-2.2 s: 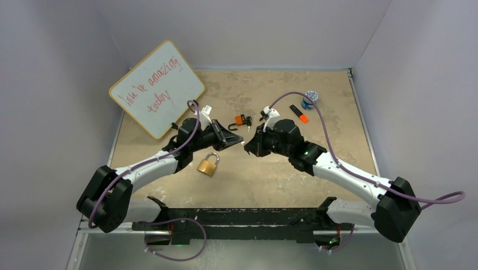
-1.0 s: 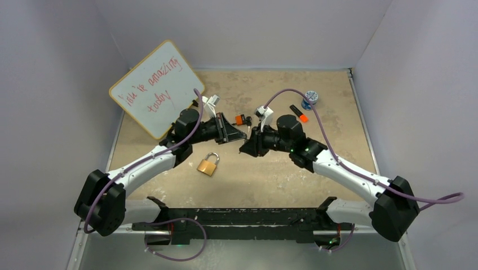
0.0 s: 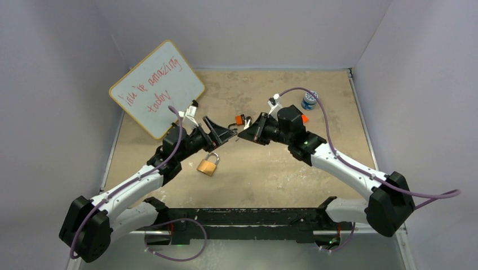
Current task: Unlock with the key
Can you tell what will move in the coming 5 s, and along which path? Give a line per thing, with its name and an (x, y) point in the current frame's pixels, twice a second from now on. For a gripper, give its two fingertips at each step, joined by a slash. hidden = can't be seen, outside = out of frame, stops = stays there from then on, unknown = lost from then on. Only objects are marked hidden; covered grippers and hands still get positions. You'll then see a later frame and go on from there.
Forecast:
small keys on a ring: (238, 136) (238, 134) (238, 134) (238, 134) (239, 140) (240, 147) (242, 153) (243, 154) (246, 146) (241, 124) (237, 118)
robot's left gripper: (227, 138)/(236, 132) (235, 135)/(238, 132) (237, 134)/(237, 133) (237, 135)/(237, 135) (233, 131)/(234, 132) (236, 146)/(236, 147) (237, 149)/(237, 150) (237, 149)/(237, 150) (240, 130)/(244, 141) (235, 105)/(241, 100) (234, 114)/(238, 109)
robot's right gripper: (240, 135)/(240, 135) (238, 130)/(238, 130) (237, 130)/(237, 130) (236, 130)/(240, 135) (245, 124)/(253, 123) (240, 140)/(242, 134) (240, 148)/(240, 144) (240, 150)/(240, 150) (243, 141)/(243, 141) (246, 120)/(246, 120) (235, 120)/(235, 120)

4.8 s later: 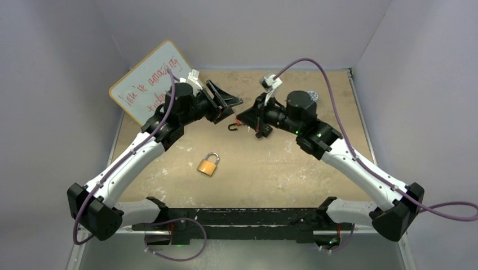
small keys on a ring: (237, 113) (237, 127) (236, 126) (233, 119) (234, 113) (239, 116) (240, 116) (239, 115) (238, 116) (238, 118) (238, 121)
robot's left gripper: (234, 109)/(241, 100) (233, 118)/(238, 112) (235, 119)/(237, 116) (236, 115)/(237, 114) (237, 100)/(237, 100) (246, 100)/(247, 100) (246, 101)/(247, 101) (245, 98)/(245, 99) (244, 98)/(245, 99) (240, 96)/(244, 100) (240, 105)/(241, 106)
robot's right gripper: (237, 116)/(237, 116) (236, 125)/(236, 125) (235, 122)/(235, 122) (229, 127)/(236, 122) (243, 113)/(253, 108) (240, 117)/(240, 114) (237, 112)/(237, 112) (237, 113)/(237, 113) (238, 113)/(238, 113) (237, 116)/(237, 116) (237, 117)/(237, 117)

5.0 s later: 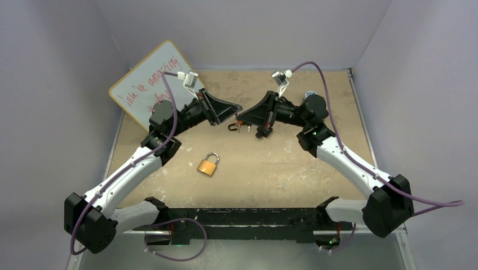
brass padlock: (208, 165) (208, 165) (208, 165) (208, 165) (208, 165) (209, 165) (209, 165) (209, 166) (209, 166) (207, 163) (219, 158)
small keys on a ring: (238, 122) (238, 120) (239, 121) (238, 121) (249, 140) (253, 147) (255, 149) stops
robot's left gripper: (240, 105)/(241, 106) (240, 106)/(241, 107) (240, 105)/(240, 106) (232, 102)/(239, 105) (200, 136)/(221, 133) (198, 159)/(219, 160) (201, 165)/(219, 163) (198, 154)/(215, 151) (208, 157)/(216, 154) (213, 155)/(217, 153) (223, 150)/(225, 150)
robot's right gripper: (237, 117)/(237, 117) (237, 117)/(237, 116) (236, 117)/(236, 117) (236, 118)/(236, 118) (249, 140)/(249, 140) (255, 147)/(255, 147) stops

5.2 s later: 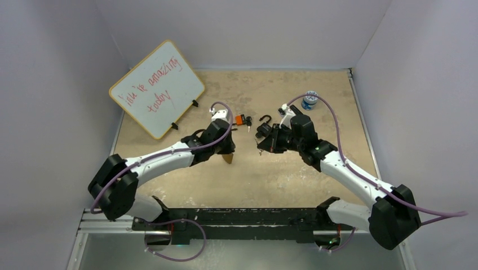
brass padlock: (227, 155) (228, 159) (226, 159) (226, 159) hidden (232, 143) (235, 132) (241, 116) stops
small keys on a ring: (258, 148) (260, 149) (260, 149) (260, 150) (261, 151) (260, 150) (260, 152) (259, 153) (256, 143) (254, 139) (253, 139)
robot's left gripper: (232, 145)/(233, 145) (228, 153)/(229, 154) (215, 152)/(230, 153) (212, 156)/(229, 152) (221, 157)/(229, 155) (230, 155)/(235, 155) (238, 125)/(241, 126) (244, 117)/(244, 116) (242, 122)/(242, 121) stops
robot's right gripper: (258, 146)/(258, 146) (259, 146)/(259, 146) (260, 147)/(260, 147) (260, 148)/(260, 148) (260, 148)/(260, 148) (260, 149)/(260, 149) (255, 146)/(255, 146) (258, 151)/(258, 151) (256, 141)/(256, 141) (253, 137)/(253, 137) (253, 137)/(253, 137)

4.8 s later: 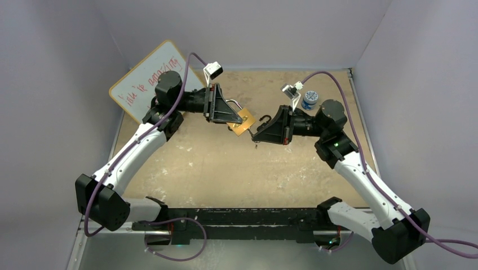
small keys on a ring: (253, 139) (254, 139) (253, 138) (253, 137) (254, 137) (255, 138) (254, 137) (253, 135) (252, 135) (250, 131) (248, 127)
robot's right gripper: (253, 136)/(253, 136) (253, 136)/(253, 136) (253, 136)/(253, 136) (253, 134)/(253, 134) (255, 136)/(255, 136) (254, 135)/(254, 135) (254, 134)/(254, 134) (253, 132)/(253, 132) (251, 131)/(251, 131) (249, 128)/(249, 128) (245, 121)/(245, 121)

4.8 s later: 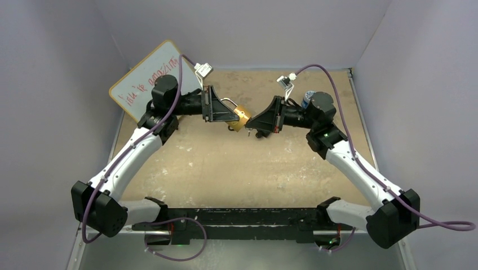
brass padlock: (236, 116) (235, 113) (235, 115) (237, 119) (241, 127) (247, 139) (249, 142) (248, 136) (246, 127) (248, 122) (258, 142)
small keys on a ring: (248, 129) (247, 125) (248, 124) (249, 128) (251, 138) (255, 152) (257, 157) (256, 155) (251, 149) (252, 145) (263, 162)
robot's left gripper: (239, 118)/(240, 118) (237, 114)/(238, 115) (237, 116)/(238, 119) (236, 115)/(237, 118) (242, 128)/(242, 131) (251, 144)/(251, 146) (252, 143)/(251, 145) (252, 139)/(252, 142) (250, 125)/(249, 131) (237, 124)/(243, 132) (219, 132)/(231, 135)
robot's right gripper: (246, 123)/(246, 123) (245, 119)/(245, 119) (246, 119)/(246, 119) (257, 112)/(259, 121) (257, 104)/(264, 103) (243, 118)/(247, 114) (243, 127)/(245, 125) (242, 124)/(242, 124) (243, 111)/(243, 111) (247, 106)/(247, 106) (259, 135)/(259, 135)

